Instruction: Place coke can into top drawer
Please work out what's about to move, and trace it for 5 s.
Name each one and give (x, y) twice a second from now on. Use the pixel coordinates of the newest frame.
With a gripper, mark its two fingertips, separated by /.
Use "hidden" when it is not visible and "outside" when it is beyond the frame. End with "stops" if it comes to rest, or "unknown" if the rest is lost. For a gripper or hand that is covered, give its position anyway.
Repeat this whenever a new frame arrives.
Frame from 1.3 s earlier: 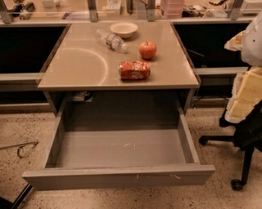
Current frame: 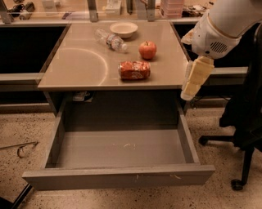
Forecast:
red coke can: (134, 70) (134, 70) (134, 70) (134, 70) (134, 70) (134, 70) (133, 71) (133, 72) (133, 74) (136, 77) (140, 91)
robot gripper: (185, 98)/(182, 41) (162, 98)/(161, 44) (130, 94)/(124, 48) (129, 90)/(123, 47) (132, 89)/(128, 49) (136, 88)/(134, 52) (137, 85)/(135, 57) (137, 82)/(137, 62) (138, 83)/(138, 65) (143, 90)/(143, 68) (147, 104)/(147, 81)

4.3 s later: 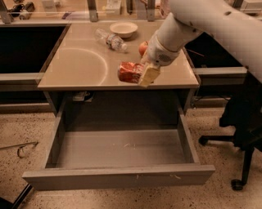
red coke can: (135, 73) (138, 86) (139, 94) (136, 104) (131, 127) (131, 129) (130, 131) (129, 134) (127, 136) stops
robot gripper: (142, 85)/(142, 64) (145, 99)/(146, 77) (145, 107)/(146, 84) (143, 118)/(142, 95) (138, 140)/(136, 118) (137, 141)/(136, 120) (135, 143)/(135, 123) (133, 145)/(133, 125) (131, 147)/(132, 128) (132, 149)/(133, 126) (133, 156)/(135, 120)

